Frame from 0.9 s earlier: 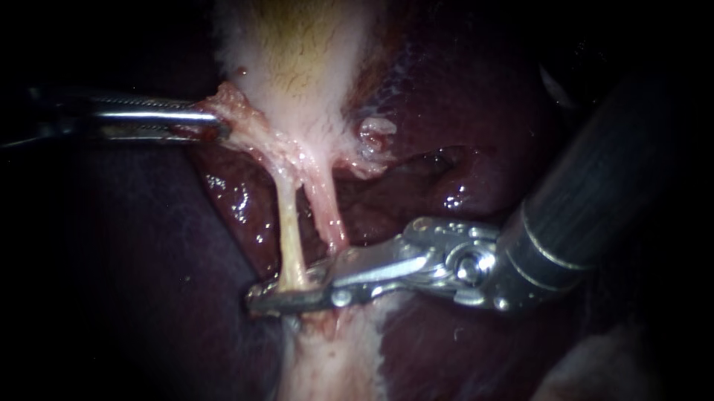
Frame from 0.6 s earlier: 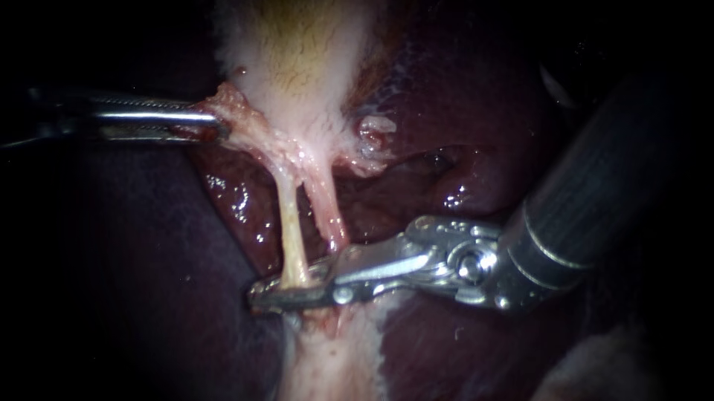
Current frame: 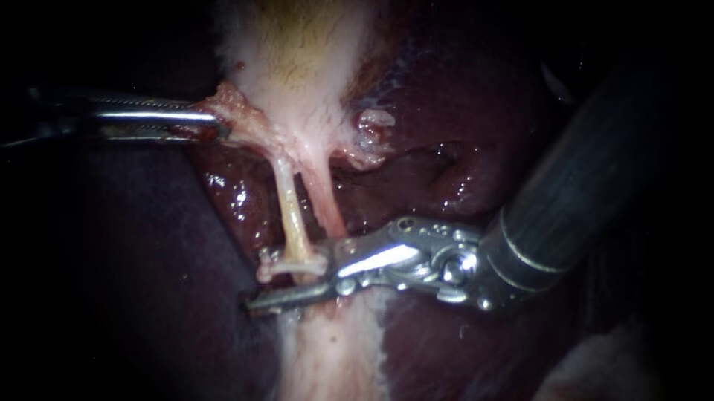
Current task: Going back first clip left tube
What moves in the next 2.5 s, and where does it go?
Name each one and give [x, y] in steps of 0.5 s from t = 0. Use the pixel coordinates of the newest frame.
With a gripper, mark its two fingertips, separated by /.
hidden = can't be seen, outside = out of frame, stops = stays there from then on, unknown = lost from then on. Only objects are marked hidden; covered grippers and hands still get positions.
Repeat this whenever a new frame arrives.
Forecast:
white surgical clip: [291, 267] [301, 260] [301, 260] [303, 261] [305, 262] [314, 267]
gallbladder with two tubes: [300, 107] [301, 108] [301, 108] [302, 110] [303, 111] [316, 116]
left gripper: [221, 116]/[226, 134] [222, 117]/[228, 135] [222, 118]/[228, 136] [225, 120]/[230, 138] [229, 123]/[233, 139] [254, 135]/[258, 150]
right gripper: [263, 255]/[244, 306] [297, 224]/[274, 285] [349, 218]/[354, 283] [390, 203]/[393, 270] [431, 187]/[433, 256] [432, 189]/[434, 258]

